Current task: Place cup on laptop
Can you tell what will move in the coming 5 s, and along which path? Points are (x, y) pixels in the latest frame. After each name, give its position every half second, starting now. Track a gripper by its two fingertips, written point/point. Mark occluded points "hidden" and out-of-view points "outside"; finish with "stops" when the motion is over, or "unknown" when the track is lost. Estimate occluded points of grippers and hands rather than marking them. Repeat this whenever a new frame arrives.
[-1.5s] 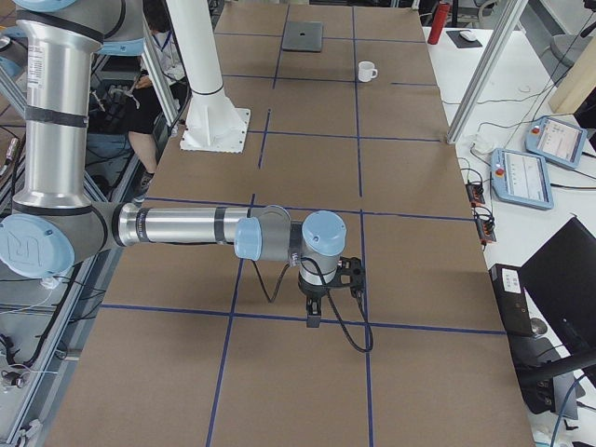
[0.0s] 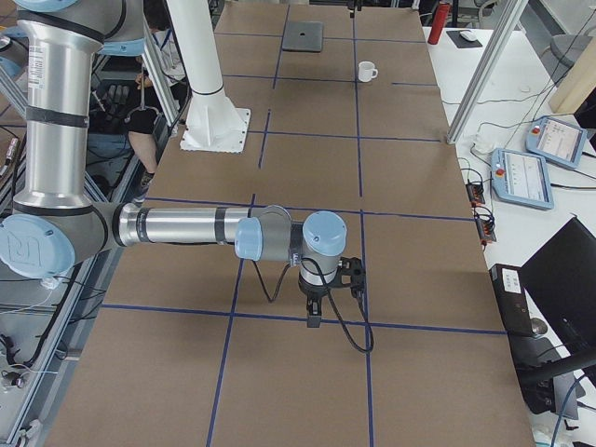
white cup: (367, 72) (367, 72) (367, 72) (367, 71) (368, 69) (370, 57) (364, 34) (337, 20) (319, 15) (312, 19) (304, 23)
right gripper: (352, 18)/(352, 15) (361, 41)/(361, 37) (370, 64)/(370, 60) (376, 79)/(376, 75) (376, 76)/(376, 74) (378, 63)/(378, 61) (373, 39)/(373, 38) (345, 27)/(345, 25) (326, 21)/(326, 19) (319, 25)/(319, 23) (312, 28)/(312, 26)

